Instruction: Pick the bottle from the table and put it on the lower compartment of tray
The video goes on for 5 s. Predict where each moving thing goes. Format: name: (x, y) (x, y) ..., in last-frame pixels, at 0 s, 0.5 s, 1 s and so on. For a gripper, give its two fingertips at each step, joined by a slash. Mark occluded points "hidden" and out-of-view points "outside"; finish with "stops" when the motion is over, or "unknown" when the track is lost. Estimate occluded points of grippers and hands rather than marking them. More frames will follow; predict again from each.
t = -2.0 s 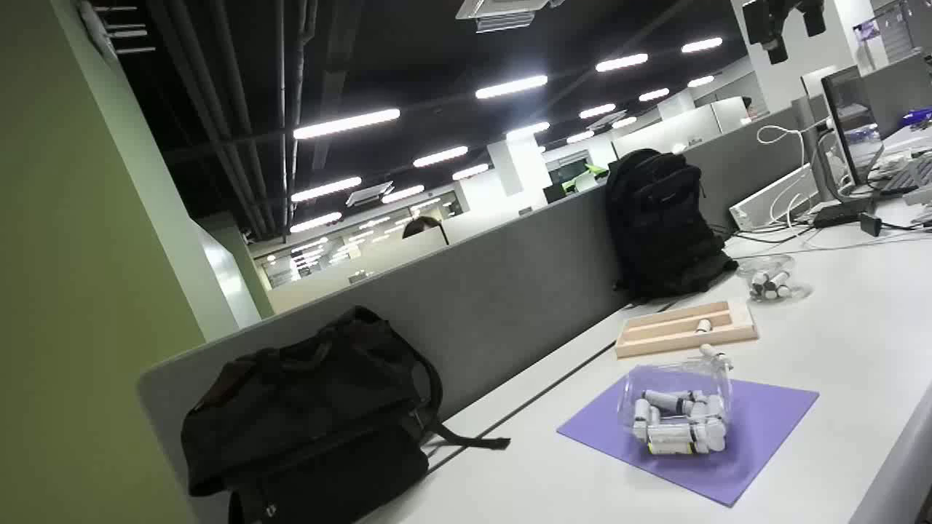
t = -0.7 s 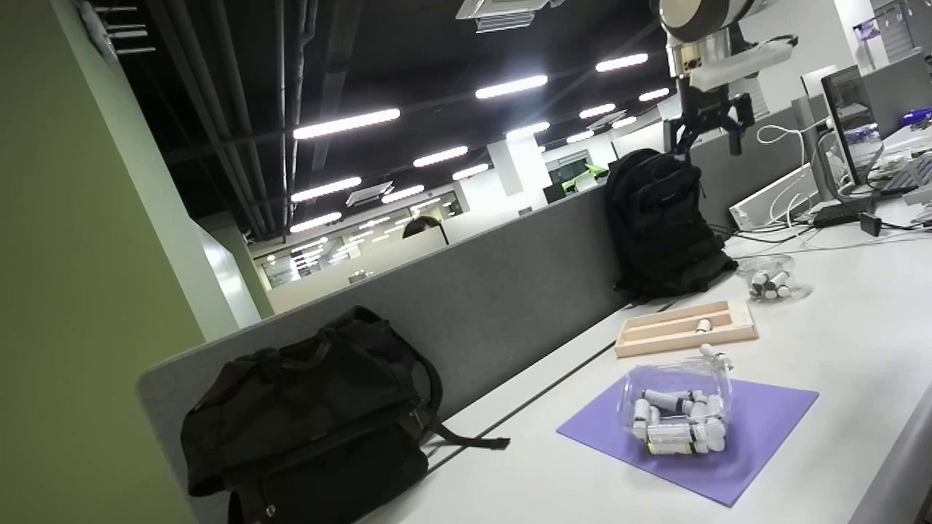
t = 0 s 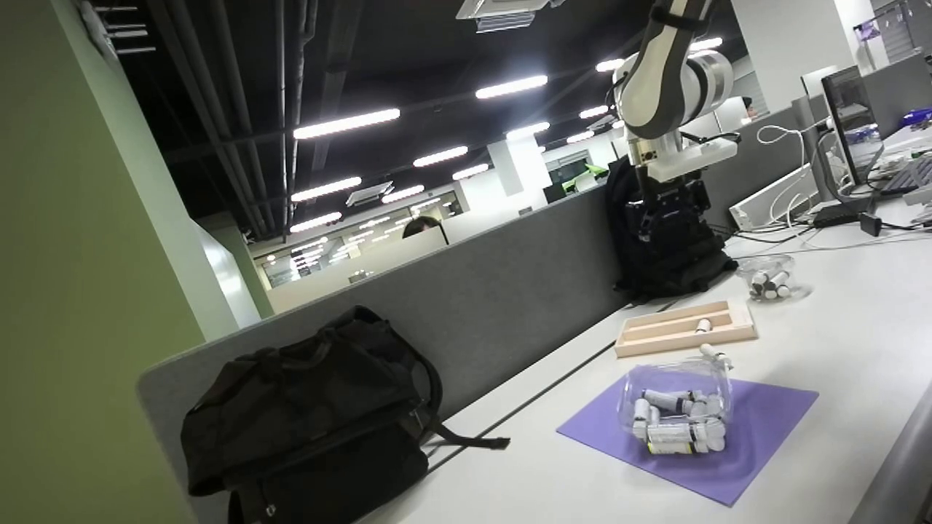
small white bottle with dark band: (715, 357) (715, 357) (715, 357) (715, 357) (721, 355) (713, 352) (709, 324) (705, 271) (705, 269) (698, 285) (705, 298)
gripper: (693, 234)/(654, 250) (713, 269)/(671, 282) (735, 331)/(689, 343) (735, 349)/(700, 358) (730, 354)/(712, 358) (724, 357)/(705, 360) (725, 345)/(707, 349) (711, 266)/(695, 271) (713, 269)/(696, 275) (706, 287)/(690, 291) (715, 304)/(698, 308)

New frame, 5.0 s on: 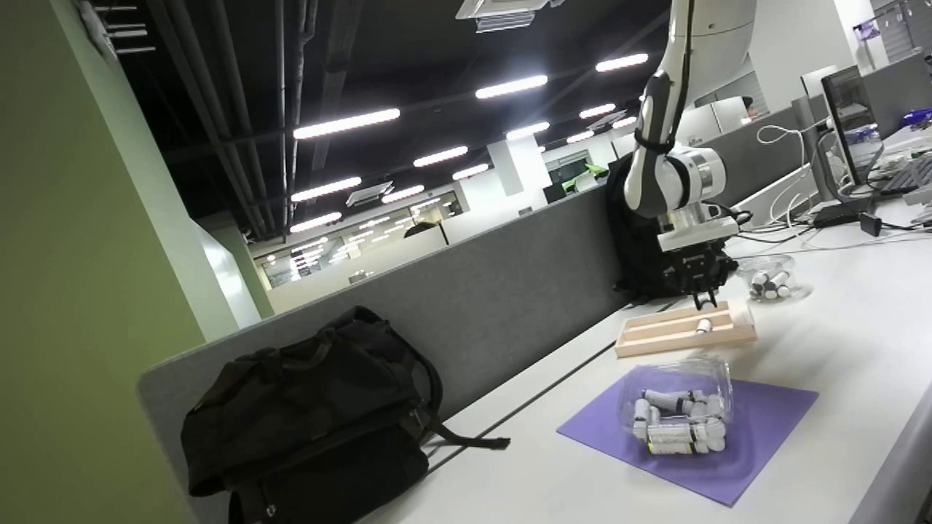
small white bottle with dark band: (705, 298) (717, 308) (719, 313) (718, 314) (718, 314) (721, 314) (724, 313) (725, 313) (718, 315) stops
gripper: (715, 304)/(698, 308) (728, 310)/(711, 314) (728, 314)/(712, 317) (728, 315)/(711, 318) (728, 316)/(711, 319) (731, 315)/(715, 319) (735, 314)/(718, 319) (736, 314)/(719, 319) (727, 318)/(710, 322) stops

